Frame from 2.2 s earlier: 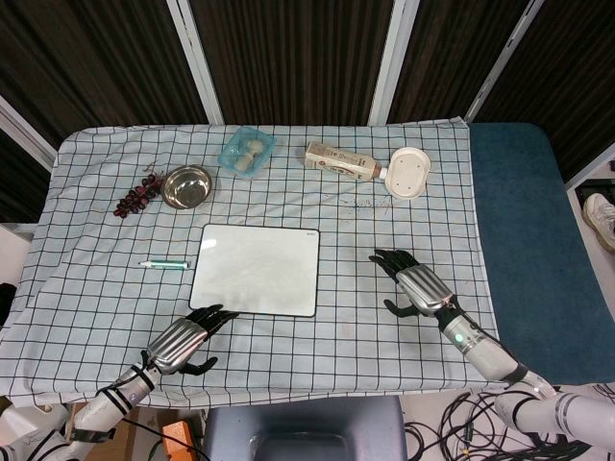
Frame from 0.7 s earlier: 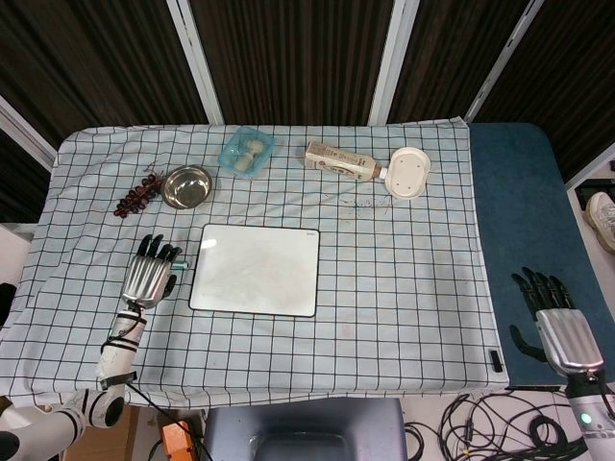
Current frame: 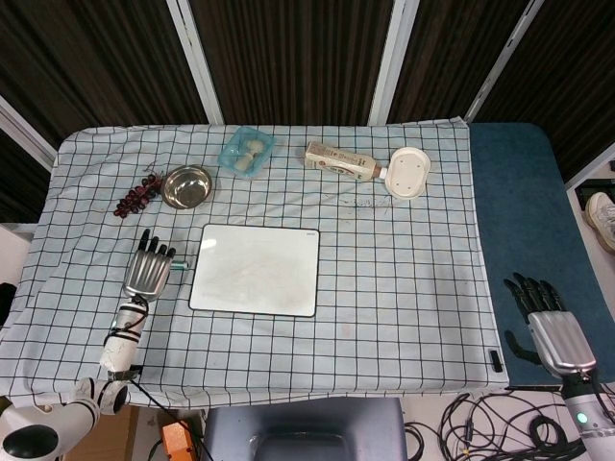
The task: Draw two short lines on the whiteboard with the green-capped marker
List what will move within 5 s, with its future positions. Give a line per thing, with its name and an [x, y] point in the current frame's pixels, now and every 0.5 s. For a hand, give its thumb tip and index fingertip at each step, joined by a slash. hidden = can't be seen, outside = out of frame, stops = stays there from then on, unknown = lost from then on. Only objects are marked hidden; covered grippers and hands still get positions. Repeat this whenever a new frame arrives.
green and white marker: [165, 264] [165, 266] [166, 265] [182, 265] [220, 269] [249, 277] [248, 280] [249, 283] [244, 282] [234, 279] [236, 280]
left robot hand: [168, 272]/[174, 250] [172, 272]/[177, 253] [173, 270]/[178, 252] [191, 269]/[194, 253] [232, 271]/[231, 261] [261, 278]/[259, 268] [260, 281]/[259, 272] [260, 284]/[259, 276] [254, 284]/[253, 275] [243, 282]/[241, 273] [246, 284]/[245, 276]
right robot hand: [506, 331]/[504, 279] [507, 332]/[504, 280] [506, 333]/[503, 282] [505, 333]/[501, 283] [504, 336]/[499, 284] [501, 343]/[493, 290] [495, 350]/[483, 300] [492, 352]/[479, 304] stops

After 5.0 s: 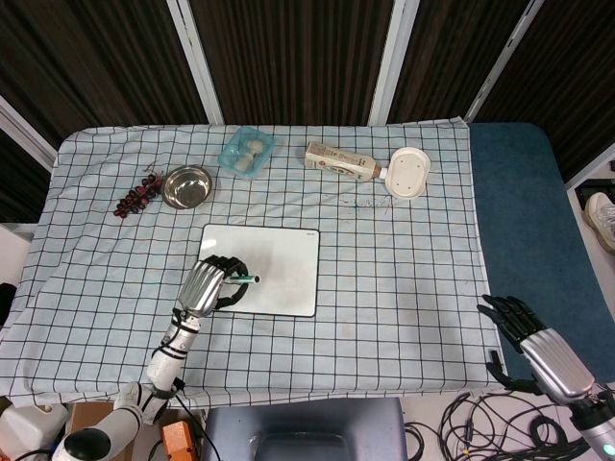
green and white marker: [236, 280] [253, 287] [259, 288] [255, 287] [246, 286] [237, 283] [218, 274] [162, 258] [138, 270] stops
left robot hand: [246, 284]/[245, 276] [262, 290]/[261, 281] [268, 292]/[267, 282] [265, 290]/[263, 280] [256, 288]/[254, 279] [245, 285]/[243, 276] [227, 277]/[224, 267] [169, 260]/[167, 250] [144, 274]/[144, 258] [140, 290]/[142, 257] [122, 327]/[112, 279]
right robot hand: [492, 351]/[478, 306] [492, 351]/[476, 308] [492, 352]/[476, 310] [492, 352]/[477, 309] [492, 352]/[477, 309] [492, 352]/[477, 309] [491, 356]/[477, 310] [484, 372]/[473, 313] [481, 372]/[468, 315] [484, 367]/[472, 312] [492, 352]/[481, 305]

